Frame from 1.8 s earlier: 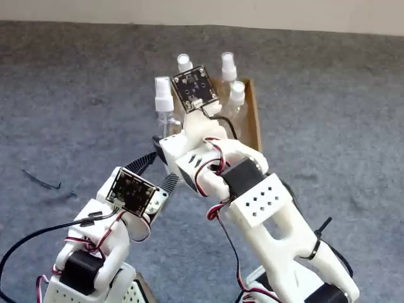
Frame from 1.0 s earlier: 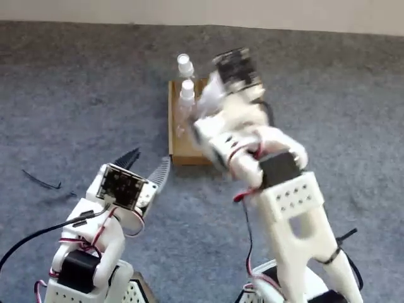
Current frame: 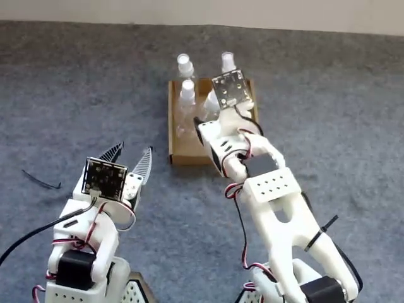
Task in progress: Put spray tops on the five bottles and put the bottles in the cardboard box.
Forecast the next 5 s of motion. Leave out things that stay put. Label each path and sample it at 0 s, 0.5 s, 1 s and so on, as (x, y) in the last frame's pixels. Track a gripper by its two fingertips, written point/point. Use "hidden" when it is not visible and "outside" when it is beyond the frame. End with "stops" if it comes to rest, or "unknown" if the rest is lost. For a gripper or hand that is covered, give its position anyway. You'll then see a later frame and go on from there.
clear spray bottle: (210, 122) (210, 126) (209, 128) (209, 129) (213, 129) (229, 131) (220, 144) stops
clear plastic bottle: hidden hidden (234, 119) (234, 119) (237, 116) (243, 106) (239, 107) stops
white spray top: hidden hidden (237, 97) (238, 97) (243, 93) (258, 78) (244, 78) (244, 78) (244, 78) hidden hidden
clear spray bottle: (228, 84) (228, 84) (228, 84) (228, 84) (228, 84) (227, 83) (202, 76) (206, 90) stops
left gripper: (122, 143)/(151, 147) (123, 143)/(151, 147) (123, 143)/(151, 147) (123, 143)/(151, 147) (123, 143)/(151, 147) (123, 143)/(151, 147) (123, 143)/(151, 147) (124, 144)/(152, 148) (125, 145)/(153, 150) (118, 148)/(145, 152) (105, 152)/(132, 156)
right gripper: (195, 117)/(223, 114) (195, 123)/(222, 119) (195, 127)/(222, 123) (194, 128)/(224, 123) (197, 130)/(233, 123) (197, 136)/(242, 123) (198, 138)/(243, 125) (247, 130)/(290, 124) (255, 126)/(298, 123) (244, 111)/(285, 107) (222, 87)/(259, 82)

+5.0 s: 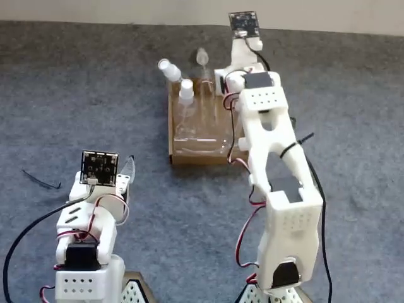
right gripper: (222, 87)/(259, 82) (229, 92)/(265, 88) (237, 96)/(271, 94) (244, 101)/(278, 100) (238, 103)/(270, 102) (233, 106)/(264, 105) (230, 112)/(260, 110) (228, 115)/(257, 114) (227, 118)/(255, 116) (226, 120)/(252, 118) (235, 115)/(261, 116)

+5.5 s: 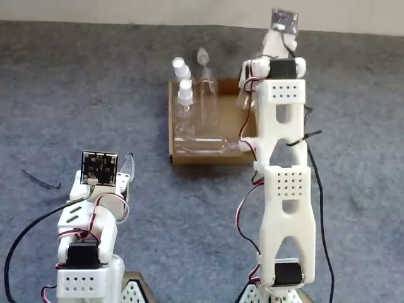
clear plastic bottle: hidden hidden hidden (341, 22) (320, 63) (299, 104) (286, 124) (278, 130) (268, 131) (253, 108) (238, 84)
white spray top: hidden hidden hidden hidden hidden (313, 78) (305, 84) (290, 93) (276, 95) (259, 74) (242, 52)
right gripper: (247, 110)/(271, 112) (266, 78)/(300, 80) (284, 47)/(329, 47) (302, 16)/(357, 14) (289, 57)/(337, 55) (275, 97)/(317, 96) (266, 120)/(303, 118) (258, 130)/(293, 126) (249, 134)/(282, 128) (236, 109)/(266, 104) (222, 83)/(250, 79)

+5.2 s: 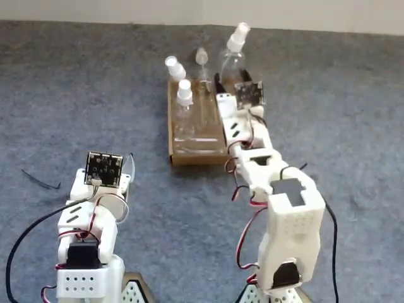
clear plastic bottle: (232, 75) (231, 83) (232, 88) (238, 87) (241, 87) (242, 86) (241, 92) (235, 100) stops
white spray top: (235, 44) (235, 53) (237, 59) (245, 58) (244, 56) (241, 53) (239, 59) (233, 65) stops
right gripper: (217, 73)/(244, 69) (217, 81)/(244, 76) (217, 85)/(246, 80) (224, 85)/(251, 81) (227, 86)/(256, 81) (230, 86)/(262, 79) (237, 87)/(271, 80) (237, 106)/(272, 98) (224, 141)/(258, 132) (227, 152)/(262, 143) (239, 173)/(273, 165)

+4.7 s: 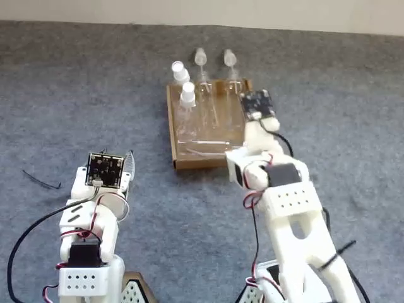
left gripper: (105, 148)/(131, 150) (105, 148)/(131, 150) (105, 148)/(131, 150) (105, 148)/(110, 148) stops
right gripper: (234, 150)/(268, 142) (242, 188)/(276, 180) (243, 193)/(273, 186) (243, 190)/(263, 186) (248, 187)/(265, 183) (252, 183)/(267, 181) (242, 159)/(260, 155) (227, 129)/(250, 124) (228, 117)/(250, 112) (229, 105)/(250, 101) (229, 92)/(251, 89)

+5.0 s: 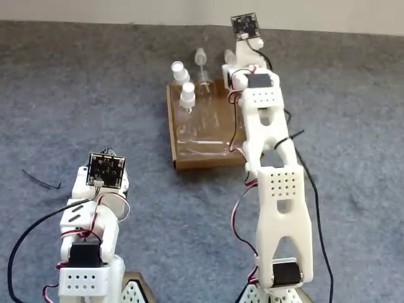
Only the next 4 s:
clear plastic bottle: (237, 102) (245, 97) (275, 104) hidden hidden (338, 167) (342, 179) stops
white spray top: (231, 64) (240, 52) hidden hidden hidden (336, 130) (345, 129) stops
right gripper: (229, 92)/(251, 89) (241, 82)/(259, 80) (271, 81)/(290, 82) (345, 89)/(365, 94) (335, 115)/(358, 122) (326, 141)/(351, 149) (285, 100)/(312, 103) (199, 107)/(226, 101) (197, 113)/(223, 106)

